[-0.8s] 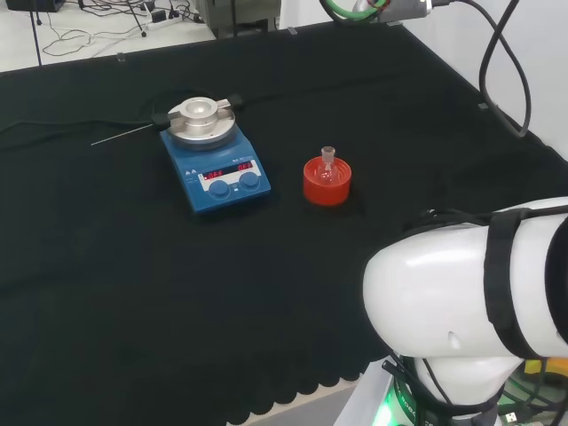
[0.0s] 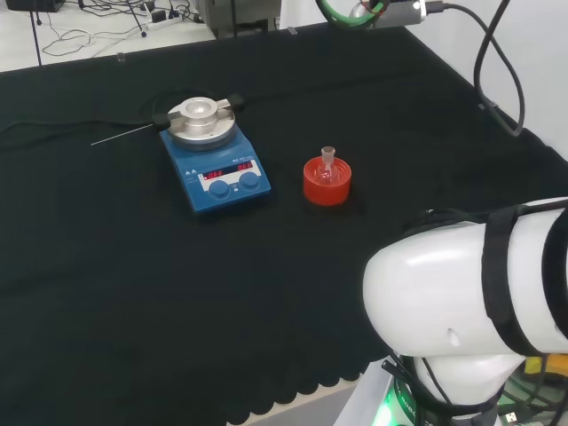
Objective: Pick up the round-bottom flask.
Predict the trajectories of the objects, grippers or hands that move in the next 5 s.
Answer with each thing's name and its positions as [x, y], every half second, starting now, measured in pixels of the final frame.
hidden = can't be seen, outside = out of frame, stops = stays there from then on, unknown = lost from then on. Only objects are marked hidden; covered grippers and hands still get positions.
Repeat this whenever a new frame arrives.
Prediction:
robot's hand: outside outside [307, 16] [313, 60] [328, 82] [357, 78] [334, 130] [338, 141] [335, 147] [326, 151] [327, 156]

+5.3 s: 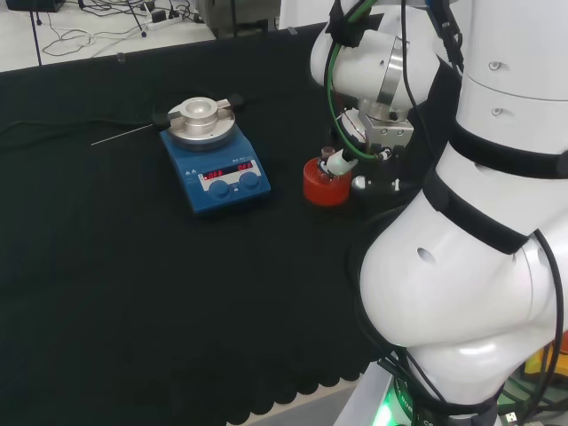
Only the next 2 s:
small glass round-bottom flask: [328, 168] [328, 167] [328, 164] [328, 154] [328, 146]
robot's hand: [327, 156] [326, 156] [326, 156] [329, 150] [324, 134]

